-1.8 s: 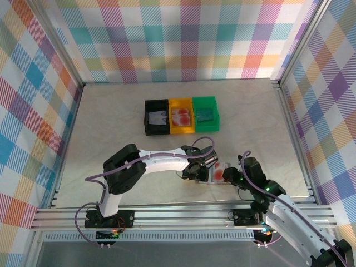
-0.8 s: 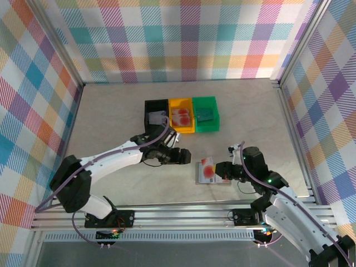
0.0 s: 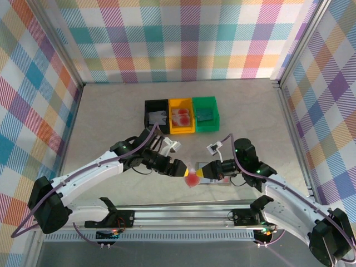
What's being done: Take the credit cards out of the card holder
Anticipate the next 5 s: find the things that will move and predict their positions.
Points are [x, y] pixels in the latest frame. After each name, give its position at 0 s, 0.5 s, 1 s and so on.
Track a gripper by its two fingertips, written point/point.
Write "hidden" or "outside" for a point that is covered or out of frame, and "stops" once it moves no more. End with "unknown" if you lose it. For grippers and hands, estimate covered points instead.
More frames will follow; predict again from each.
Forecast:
white card with red circles: [191, 175] [187, 180] [186, 182] [183, 177] [178, 164] [173, 152] [172, 149] [172, 148] [172, 146] [181, 141] [185, 131]
robot's left gripper: [178, 173]/[187, 174] [182, 176]/[187, 177] [183, 178]/[184, 179] [183, 176]/[183, 176] [170, 159]/[170, 159] [168, 149]/[168, 149] [172, 149]/[172, 149] [170, 149]/[170, 149] [170, 147]/[170, 147] [168, 152]/[173, 147] [139, 142]/[157, 137]
robot's right gripper: [196, 174]/[196, 174] [192, 178]/[192, 177] [191, 179]/[191, 179] [191, 176]/[192, 175] [193, 158]/[201, 158] [182, 157]/[189, 162] [174, 151]/[179, 157] [174, 149]/[176, 153] [174, 147]/[175, 148] [180, 144]/[180, 144] [192, 133]/[192, 134]

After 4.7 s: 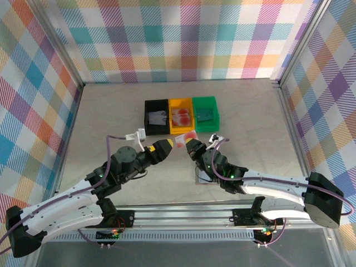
white card with red circles: [186, 139] [184, 126] [181, 119] [180, 119] stops
robot's left gripper: [161, 146]/[171, 141] [130, 141]/[150, 138] [115, 144]/[138, 141] [114, 144]/[137, 141] [115, 144]/[138, 141] [116, 144]/[139, 142] [117, 145]/[140, 142] [117, 145]/[140, 143] stops
robot's right gripper: [188, 140]/[188, 140] [188, 125]/[189, 126] [181, 120]/[181, 120] [179, 119]/[179, 119] [180, 117]/[180, 118] [183, 115]/[183, 116] [182, 118]/[182, 118] [180, 119]/[180, 120] [180, 120]/[180, 121] [180, 117]/[181, 122] [179, 114]/[181, 123]

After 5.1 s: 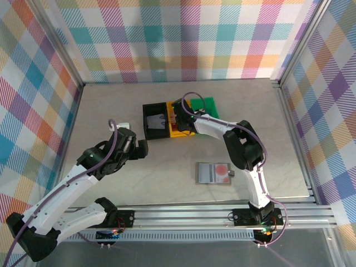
robot's left gripper: [120, 146]/[142, 144] [120, 147]/[142, 146] [122, 148]/[144, 147] [132, 150]/[153, 150] [168, 161]/[188, 162] [195, 165]/[213, 166] [210, 169]/[223, 169] [212, 174]/[223, 172] [213, 176]/[221, 173] [213, 174]/[219, 173] [213, 172]/[217, 171]
robot's right gripper: [178, 113]/[181, 123] [176, 109]/[180, 122] [167, 100]/[174, 112] [192, 124]/[203, 131] [228, 167]/[235, 172] [232, 175]/[235, 177] [229, 174]/[230, 175] [229, 175]/[229, 176] [229, 178]/[230, 179] stops

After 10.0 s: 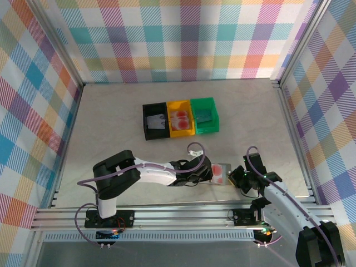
white card with red circles: [217, 173] [212, 173] [209, 171] [205, 172] [207, 169] [208, 167] [209, 166] [210, 167] [210, 167] [211, 160] [202, 146]
robot's left gripper: [210, 172]/[210, 172] [206, 171]/[206, 171] [206, 168]/[206, 168] [201, 170]/[201, 170] [201, 167]/[201, 167] [202, 165]/[202, 165] [203, 164]/[203, 164] [204, 165]/[204, 165] [203, 166]/[203, 166] [179, 148]/[188, 146] [132, 139]/[152, 137]
robot's right gripper: [230, 179]/[230, 179] [231, 179]/[231, 180] [230, 176]/[230, 176] [218, 165]/[223, 169] [214, 167]/[218, 170] [213, 168]/[217, 170] [209, 170]/[213, 172] [211, 170]/[213, 170] [212, 170]/[212, 170] [213, 164]/[214, 164] [207, 152]/[207, 152]

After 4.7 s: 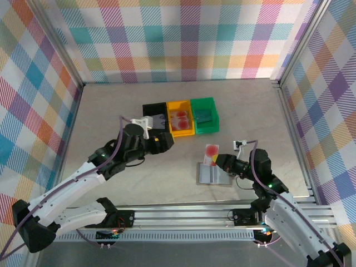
white card with red circles: [211, 155] [196, 140] [180, 124] [180, 123] [179, 122] [179, 121] hidden hidden hidden hidden hidden
robot's left gripper: [158, 140]/[172, 137] [124, 140]/[145, 138] [116, 140]/[138, 137] stops
robot's right gripper: [212, 158]/[213, 158] [202, 146]/[202, 147] [181, 124]/[182, 125] [181, 121]/[181, 121] [183, 119]/[183, 119] [180, 119]/[180, 119] stops

